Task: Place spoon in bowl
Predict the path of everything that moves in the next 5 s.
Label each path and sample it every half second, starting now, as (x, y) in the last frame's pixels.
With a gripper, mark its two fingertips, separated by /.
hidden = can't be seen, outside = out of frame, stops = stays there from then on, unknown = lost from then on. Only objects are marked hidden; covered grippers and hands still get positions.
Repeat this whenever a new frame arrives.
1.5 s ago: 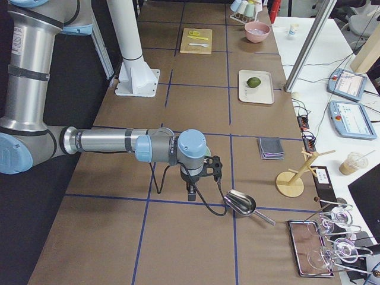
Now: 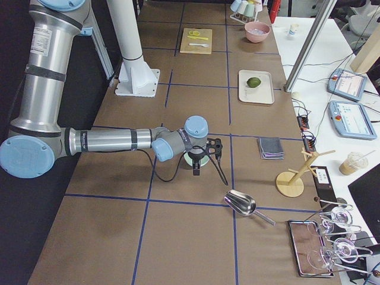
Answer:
light green bowl: (197, 156) (197, 156) (197, 156) (202, 145) (209, 126) (216, 99) (209, 85) (206, 79) stops
robot's right gripper: (197, 155)/(197, 173) (196, 157)/(196, 174) (197, 160)/(198, 169) (198, 161)/(198, 161) (209, 135)/(209, 136) (214, 102)/(214, 102) (205, 87)/(205, 88) (203, 84)/(203, 84) (204, 80)/(201, 85) (212, 75)/(208, 85) (225, 90)/(225, 101)

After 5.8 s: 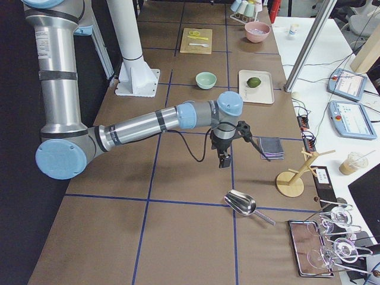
white spoon: (199, 45) (199, 45) (199, 45) (199, 45) (199, 45) (199, 45) (199, 44) (199, 45) (199, 56) (199, 67) (199, 77)
robot's left gripper: (219, 2)/(213, 6) (215, 17)/(212, 21) (209, 32)/(207, 37) (204, 40)/(202, 46) (202, 42)/(199, 48) (201, 45)/(199, 48) (200, 46)/(200, 47) (199, 46)/(199, 47) (199, 50)/(199, 51) (198, 69)/(197, 71) (199, 78)/(199, 79)
robot's right gripper: (213, 150)/(221, 167) (190, 175)/(195, 195) (188, 176)/(193, 197) (188, 177)/(192, 197) (187, 177)/(192, 197) (187, 177)/(191, 198) (187, 177)/(191, 198) (187, 177)/(191, 198) (187, 178)/(191, 198) (186, 180)/(190, 201) (186, 181)/(189, 201)

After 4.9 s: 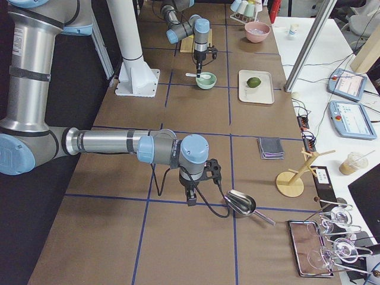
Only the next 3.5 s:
robot's left gripper: (199, 77)/(199, 78) (201, 78)/(201, 80) (205, 72)/(204, 78) (214, 54)/(212, 61) (226, 30)/(223, 37) (225, 9)/(222, 14) outside outside
robot's right gripper: (186, 181)/(189, 201) (186, 181)/(189, 201) (186, 181)/(189, 201) (184, 185)/(187, 206) (185, 186)/(188, 207) (186, 186)/(189, 207) (185, 187)/(188, 208) (183, 189)/(185, 210)

